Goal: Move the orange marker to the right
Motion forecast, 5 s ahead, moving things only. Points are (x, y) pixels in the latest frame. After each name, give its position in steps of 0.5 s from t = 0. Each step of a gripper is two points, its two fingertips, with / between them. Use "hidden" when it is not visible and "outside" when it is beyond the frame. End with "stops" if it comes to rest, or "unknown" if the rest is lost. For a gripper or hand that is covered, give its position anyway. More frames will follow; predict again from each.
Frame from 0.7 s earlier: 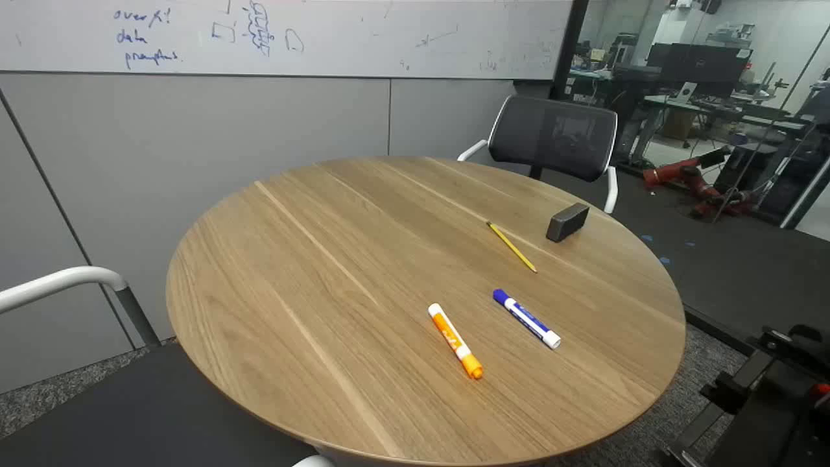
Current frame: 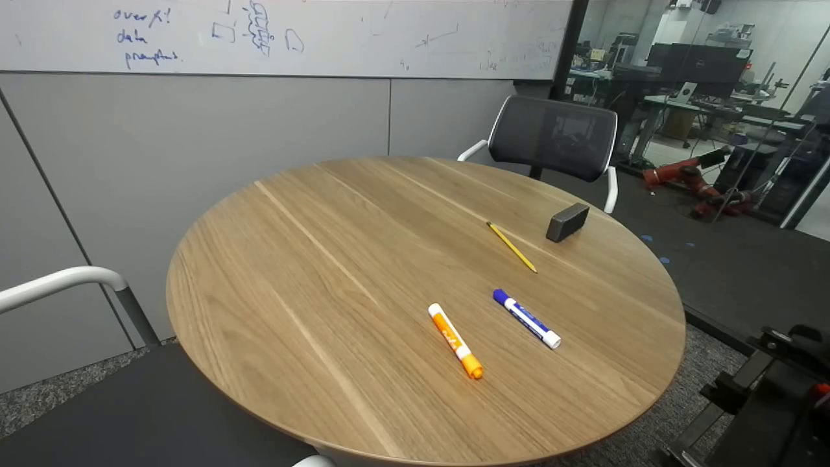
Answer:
orange marker: (455, 341) (455, 341) (455, 341) (455, 341) (455, 341) (454, 342) (457, 337) (508, 289) (583, 256) (621, 275) (625, 284)
gripper: outside outside (699, 194)/(633, 213) (571, 264)/(504, 283) (499, 303)/(436, 322) (474, 322)/(430, 336) (452, 329)/(439, 334) (500, 279)/(487, 284) (615, 215)/(604, 220) (623, 264)/(613, 269) (616, 287)/(607, 292)

